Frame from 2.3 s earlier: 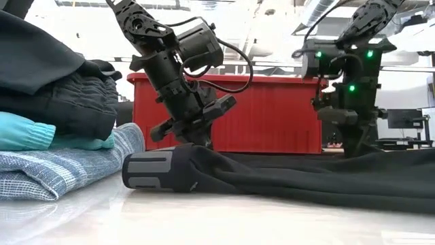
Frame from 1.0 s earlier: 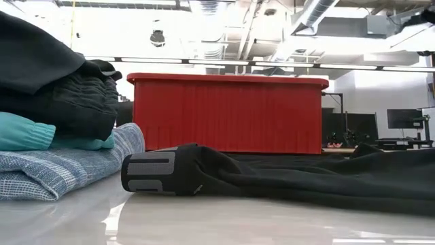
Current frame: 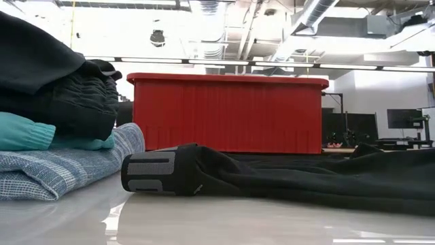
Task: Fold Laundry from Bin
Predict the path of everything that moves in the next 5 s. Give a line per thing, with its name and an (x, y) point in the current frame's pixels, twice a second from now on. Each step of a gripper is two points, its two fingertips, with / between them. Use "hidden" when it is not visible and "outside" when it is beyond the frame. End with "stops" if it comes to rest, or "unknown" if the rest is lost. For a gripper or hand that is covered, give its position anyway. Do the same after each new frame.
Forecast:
black Puma pants: (306, 176) (306, 176) (306, 176) (305, 177) (305, 178) (305, 178) (308, 176) (312, 170) (316, 163) (325, 149) (333, 134)
left gripper: outside outside (132, 97)/(178, 89) (123, 136)/(173, 122) (136, 169)/(172, 156) (137, 182)/(169, 167) (146, 178)/(171, 163) (165, 147)/(180, 137) (185, 117)/(190, 112) (203, 88)/(207, 85) (221, 60)/(224, 58)

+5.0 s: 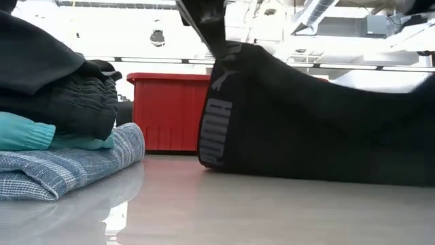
black Puma pants: (333, 134) (336, 128) (336, 132) (336, 137) (334, 144) (329, 148) (324, 151) (320, 154) (316, 156) stops
left gripper: (221, 60)/(224, 58) (235, 72)/(238, 70) (237, 82)/(240, 80) (237, 101)/(240, 98) (238, 116)/(240, 113) (232, 127)/(233, 125) (232, 133)/(232, 131) (232, 139)/(230, 138) (232, 144)/(229, 143) (235, 143)/(231, 142) (237, 142)/(232, 141)
right gripper: outside (427, 39)/(421, 39) (389, 65)/(383, 64) (374, 76)/(369, 74) (372, 96)/(368, 94) (351, 107)/(347, 105) (343, 113)/(339, 111) (336, 119)/(332, 116) (330, 126)/(324, 123) (325, 136)/(317, 134) (321, 146)/(309, 145)

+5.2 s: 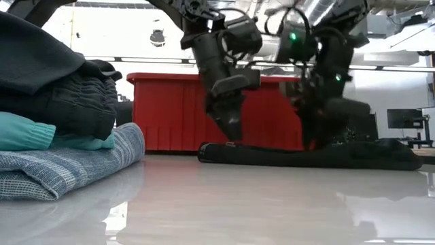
black Puma pants: (316, 156) (315, 156) (313, 155) (312, 155) (312, 156) (315, 158) (319, 160) (319, 161) (321, 161) (324, 159) (325, 159)
left gripper: (238, 142)/(232, 140) (234, 147)/(229, 145) (230, 153)/(226, 151) (230, 154)/(225, 152) (227, 154)/(222, 152) (223, 155)/(219, 153) (220, 157)/(215, 154) (220, 157)/(215, 154) (222, 157)/(217, 154) stops
right gripper: (319, 150)/(307, 150) (321, 152)/(310, 151) (323, 154)/(314, 152) (320, 133)/(316, 129) (338, 103)/(334, 100) (352, 118)/(347, 115) (365, 146)/(357, 142) (376, 155)/(362, 151) (380, 155)/(371, 152) (395, 145)/(389, 143) (404, 135)/(397, 133)

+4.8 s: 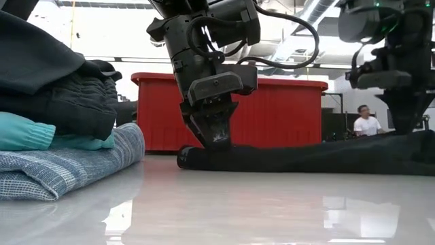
left gripper: (225, 157)/(219, 154) (226, 157)/(220, 154) (227, 157)/(221, 154) (229, 157)/(223, 154) (236, 154)/(226, 151) (245, 151)/(228, 146) (313, 99)/(292, 115) (303, 120)/(284, 130) (286, 146)/(271, 149) (276, 144)/(265, 143) (272, 122)/(263, 120)
right gripper: (406, 138)/(400, 136) (402, 131)/(392, 128) (431, 160)/(398, 150) (428, 162)/(397, 155) (423, 162)/(399, 157) (416, 161)/(403, 157) (415, 161)/(406, 157) (415, 161)/(406, 157) (415, 161)/(406, 157) (397, 150)/(389, 147) (366, 133)/(361, 130)

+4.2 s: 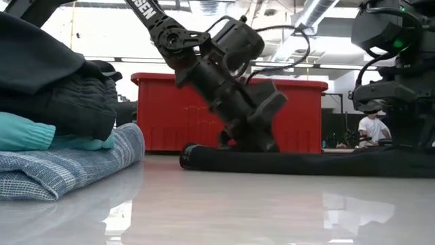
black Puma pants: (328, 164) (322, 160) (316, 157) (293, 146) (304, 145) (300, 137) (287, 144) (273, 148) (271, 149) (268, 151) (267, 152)
left gripper: (279, 157)/(266, 157) (275, 135)/(264, 134) (271, 113)/(262, 111) (221, 136)/(216, 134) (217, 153)/(212, 152) (230, 154)/(225, 152) (238, 152)/(233, 152) (237, 153)/(232, 152) (233, 151)/(228, 150) (226, 151)/(223, 150) (221, 145)/(217, 143)
right gripper: (415, 161)/(406, 157) (384, 143)/(378, 140) (353, 126)/(349, 123) (313, 102)/(315, 103) (307, 100)/(311, 101) (285, 85)/(290, 87) (260, 106)/(264, 108) (247, 118)/(254, 118) (288, 113)/(293, 112) (299, 126)/(304, 123) (278, 130)/(283, 127)

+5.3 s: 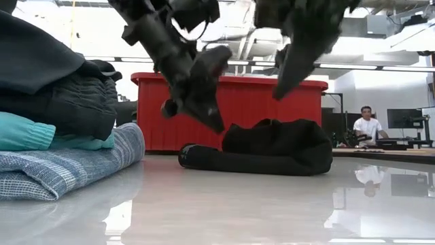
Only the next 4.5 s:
black Puma pants: (267, 151) (267, 151) (268, 151) (267, 150) (265, 150) (265, 150) (264, 148) (261, 144) (261, 148) (262, 151)
left gripper: (222, 133)/(218, 131) (220, 119)/(216, 118) (218, 105)/(214, 105) (215, 95)/(211, 95) (208, 98)/(204, 98) (207, 98)/(203, 98) (206, 98)/(201, 99) (203, 100)/(199, 101) (198, 103)/(194, 104) (196, 105)/(192, 106)
right gripper: (275, 99)/(279, 97) (273, 110)/(271, 107) (270, 121)/(263, 117) (270, 128)/(259, 124) (277, 120)/(274, 117) (278, 123)/(274, 120) (268, 112)/(266, 110) (242, 80)/(245, 80) (273, 102)/(273, 100) (288, 127)/(283, 123)

